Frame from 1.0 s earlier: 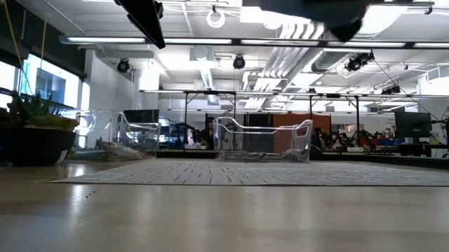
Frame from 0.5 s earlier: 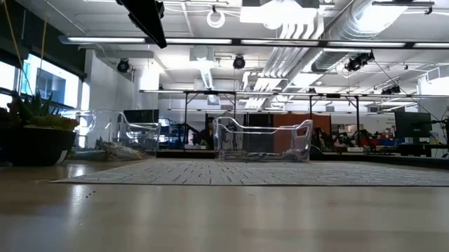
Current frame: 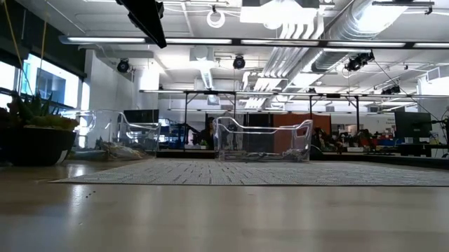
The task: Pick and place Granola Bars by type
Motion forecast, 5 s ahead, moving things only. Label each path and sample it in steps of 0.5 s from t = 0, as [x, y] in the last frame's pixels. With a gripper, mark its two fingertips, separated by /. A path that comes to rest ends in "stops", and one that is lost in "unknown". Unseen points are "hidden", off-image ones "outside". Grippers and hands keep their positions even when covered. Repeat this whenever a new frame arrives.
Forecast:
robot's left gripper: [165, 47]/[163, 41] [165, 47]/[163, 41] [150, 17]/[147, 11] outside [107, 6]/outside [119, 28]/[111, 23] [122, 54]/[114, 50] [123, 76]/[116, 72] [121, 87]/[115, 81] [119, 66]/[113, 59] [118, 60]/[111, 53]
robot's right gripper: outside outside outside outside outside outside/[388, 0] [408, 0]/[390, 9] [385, 16]/[373, 25] stops

